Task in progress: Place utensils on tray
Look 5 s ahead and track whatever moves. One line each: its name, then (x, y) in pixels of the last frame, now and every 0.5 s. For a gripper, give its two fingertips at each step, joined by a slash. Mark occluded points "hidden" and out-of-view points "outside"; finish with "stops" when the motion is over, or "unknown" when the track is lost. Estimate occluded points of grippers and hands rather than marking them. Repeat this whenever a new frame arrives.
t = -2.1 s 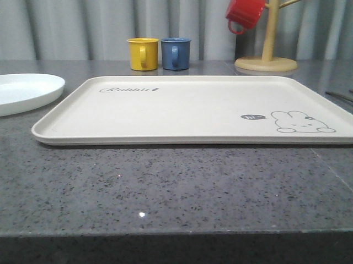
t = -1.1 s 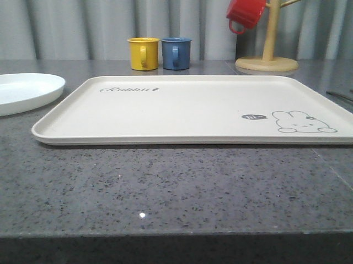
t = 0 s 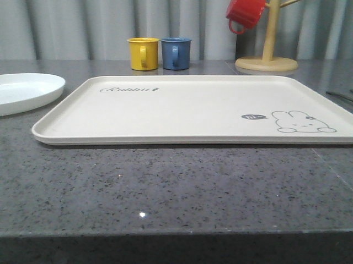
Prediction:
white plate: (7, 94) (7, 94) (7, 94) (7, 94) (7, 91) (7, 75) (98, 65) (124, 96) (132, 107) stops
robot's left gripper: outside outside outside outside outside outside (57, 39)/(57, 39) (93, 81)/(94, 81) (79, 65)/(99, 61) outside outside

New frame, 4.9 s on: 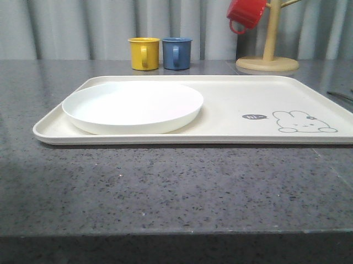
metal fork: (345, 98) (345, 98) (345, 98) (345, 98) (340, 85) (270, 85) (238, 104) (235, 108) stops
robot's right gripper: outside outside outside outside outside (248, 51)/(253, 51) (231, 97)/(236, 97) (226, 82)/(243, 84) (350, 14)/outside outside outside

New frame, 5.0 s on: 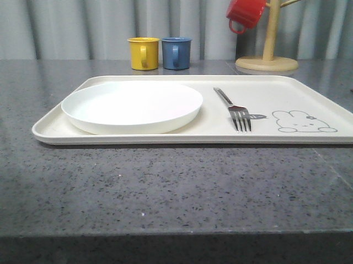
pair of metal chopsticks: (351, 91) hidden hidden hidden (260, 110) stops
metal spoon: hidden hidden hidden hidden hidden hidden hidden hidden hidden (333, 69) (304, 100)
robot's right gripper: outside outside (349, 66)/outside (278, 97)/(288, 100) (269, 100)/(284, 104) outside outside outside outside (341, 67)/(345, 67) (303, 93)/(309, 94)

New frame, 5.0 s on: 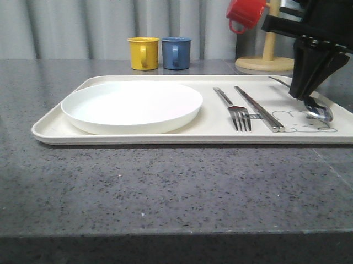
metal spoon: (304, 100) (304, 109) stops
robot's right gripper: (304, 93)/(309, 94) (297, 95)/(312, 98) (346, 19)/outside outside outside outside outside outside outside outside outside

